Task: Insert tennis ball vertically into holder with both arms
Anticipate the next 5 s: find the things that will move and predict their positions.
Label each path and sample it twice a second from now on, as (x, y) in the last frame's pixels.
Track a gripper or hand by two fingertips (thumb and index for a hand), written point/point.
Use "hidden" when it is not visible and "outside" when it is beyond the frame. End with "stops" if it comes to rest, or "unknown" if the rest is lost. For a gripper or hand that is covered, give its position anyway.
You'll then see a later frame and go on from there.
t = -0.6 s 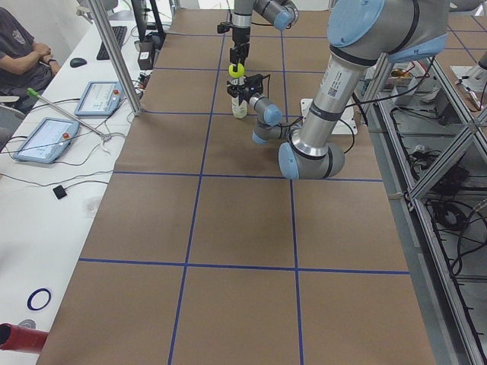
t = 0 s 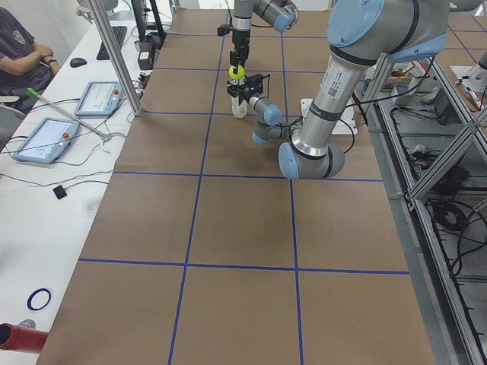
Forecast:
yellow tennis ball: (237, 72) (238, 83) (238, 94) (239, 100) stops
robot's left gripper: (229, 81)/(244, 76) (229, 82)/(244, 76) (229, 81)/(244, 76) (229, 73)/(245, 68) (213, 91)/(228, 85) (195, 122)/(207, 111) (178, 144)/(189, 131) (162, 177)/(173, 161) (176, 207)/(183, 186) (190, 225)/(194, 202) (194, 231)/(198, 207)
robot's right gripper: (237, 74)/(243, 71) (236, 74)/(244, 69) (235, 68)/(243, 64) (231, 60)/(239, 56) (227, 54)/(235, 50) (222, 48)/(228, 42) (215, 39)/(219, 31) (211, 35)/(214, 26) (215, 26)/(218, 18) (227, 17)/(229, 11) (233, 16)/(234, 10)

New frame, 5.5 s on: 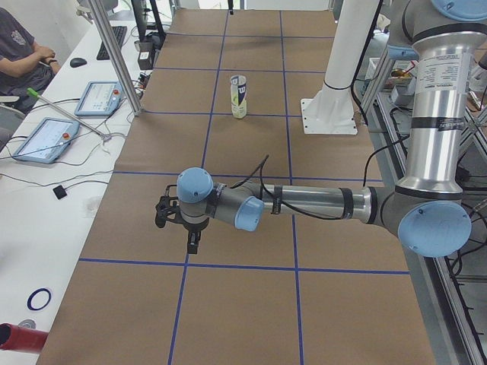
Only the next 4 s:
human hand on the left: (52, 51)/(55, 56) (52, 51)/(55, 56) (52, 51)/(54, 56) (51, 50)/(53, 56) (52, 53)/(54, 58) (56, 60)/(60, 64) (56, 68)/(60, 72) (52, 78)/(57, 81) (50, 84)/(55, 87)
robot's left gripper: (195, 248)/(199, 222) (209, 251)/(212, 224) (223, 247)/(226, 221) (229, 244)/(230, 218) (228, 240)/(230, 214) (229, 237)/(231, 211) (229, 241)/(231, 215) (229, 242)/(231, 215) (227, 249)/(228, 223)

